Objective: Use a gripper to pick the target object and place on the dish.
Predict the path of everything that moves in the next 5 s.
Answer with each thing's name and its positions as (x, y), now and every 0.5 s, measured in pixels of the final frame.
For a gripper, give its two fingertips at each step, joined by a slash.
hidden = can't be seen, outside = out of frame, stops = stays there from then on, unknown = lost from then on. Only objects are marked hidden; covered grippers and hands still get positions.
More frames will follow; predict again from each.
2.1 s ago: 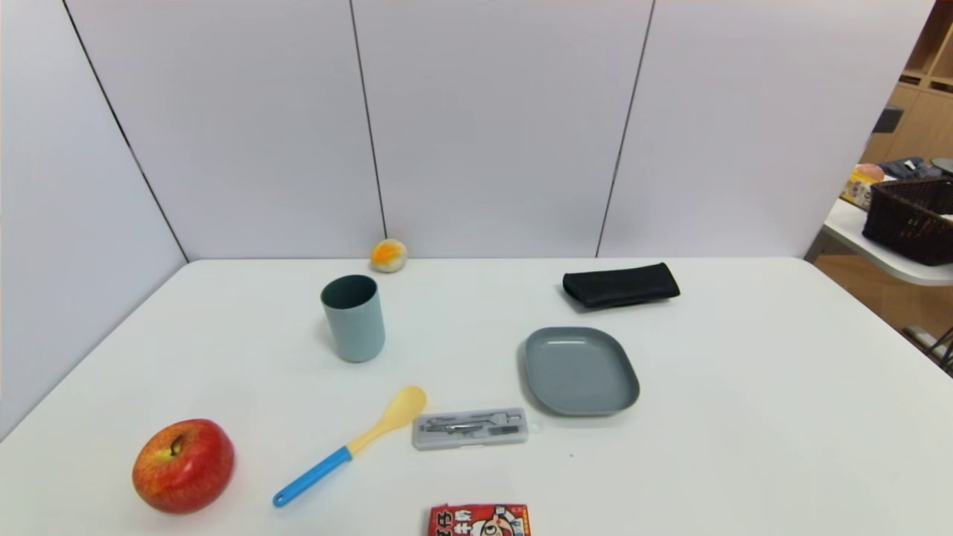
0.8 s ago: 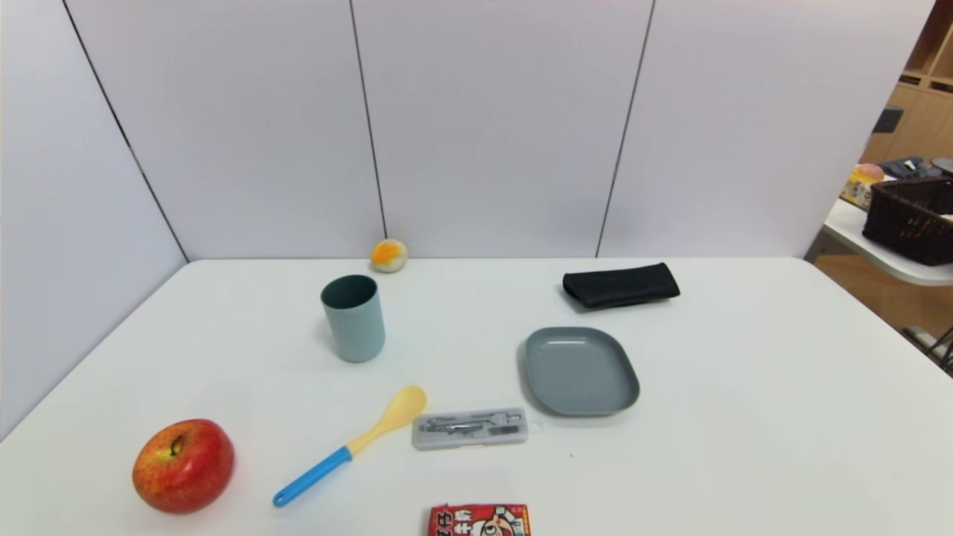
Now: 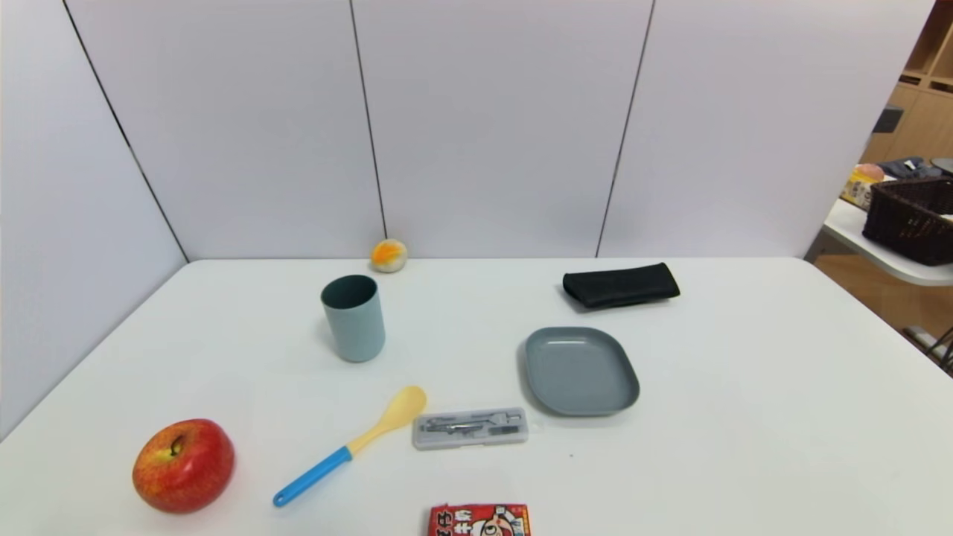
robot's left gripper: outside outside (202, 28)/(279, 71) (309, 142)/(368, 183) (305, 211)/(359, 258) (316, 234)/(368, 281) (300, 262)/(362, 293) (269, 301)/(337, 328) (267, 297)/(335, 323) (274, 306)/(342, 329) (290, 309)/(354, 331)

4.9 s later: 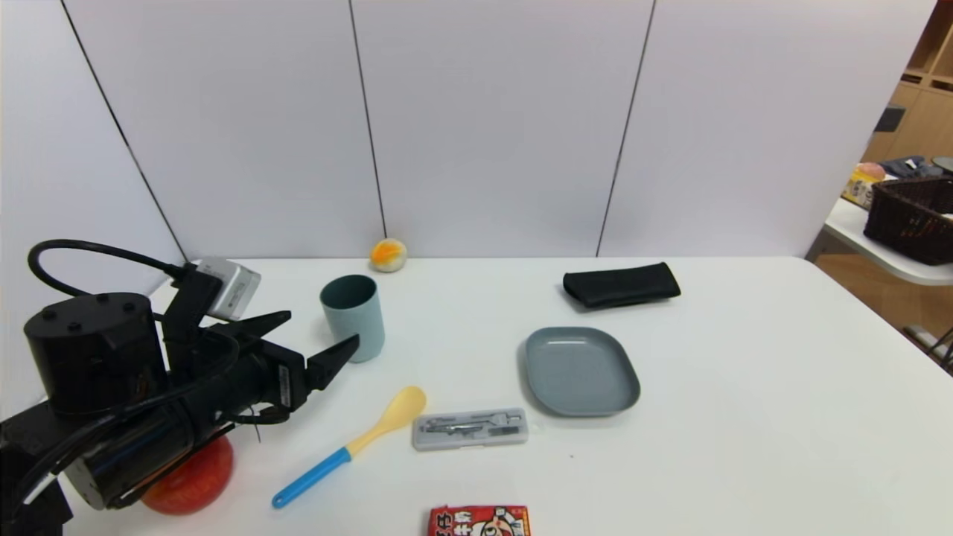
blue-gray cup: (353, 317) (353, 317) (353, 317) (353, 317) (353, 317) (353, 317) (353, 316) (352, 310) (350, 293) (364, 252) (412, 234)
robot's left gripper: (286, 307)/(352, 329) (299, 313)/(363, 331) (318, 310)/(378, 326) (324, 308)/(383, 322) (332, 300)/(389, 313) (338, 300)/(394, 312) (347, 303)/(387, 312) (348, 301)/(386, 309) (344, 282)/(383, 289) (348, 231)/(390, 239) (408, 220)/(449, 231)

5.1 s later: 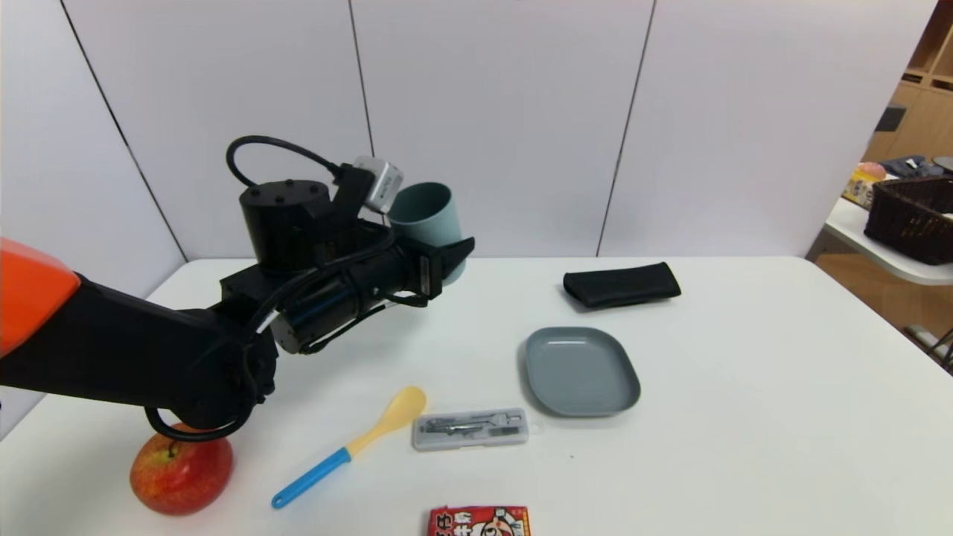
blue-gray cup: (429, 232) (515, 244) (576, 274) (585, 300) (584, 316) (579, 325) (576, 333) stops
robot's left gripper: (425, 219)/(466, 232) (509, 227)/(556, 243) (575, 257)/(628, 279) (576, 284)/(625, 307) (577, 296)/(624, 318) (569, 305)/(614, 325) (568, 314)/(612, 334) (564, 312)/(617, 336) (561, 306)/(622, 334) (552, 272)/(621, 296) (535, 203)/(617, 219)

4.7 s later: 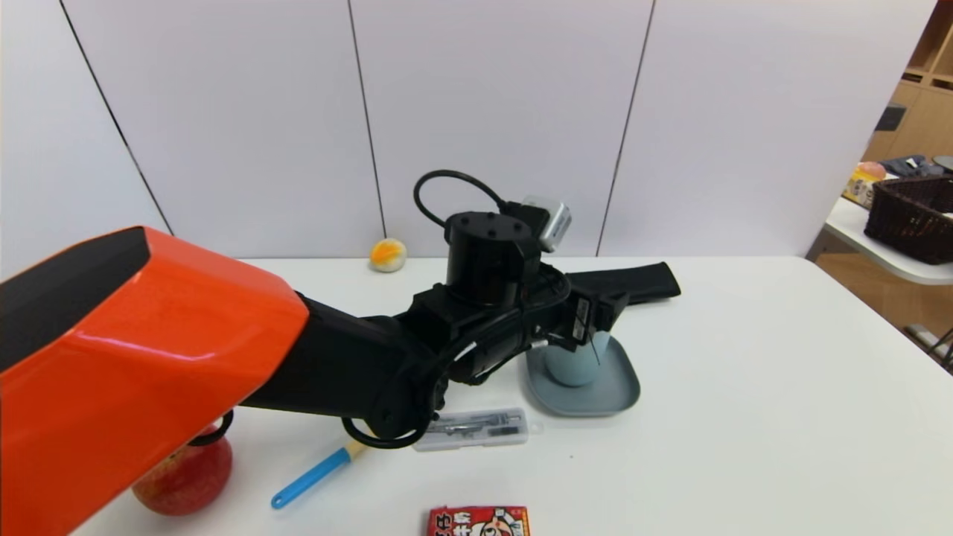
robot's left gripper: (551, 258)/(623, 281) (499, 171)/(582, 182) (318, 144)/(400, 149) (83, 149)/(186, 151) outside/(58, 278) outside outside outside outside stops

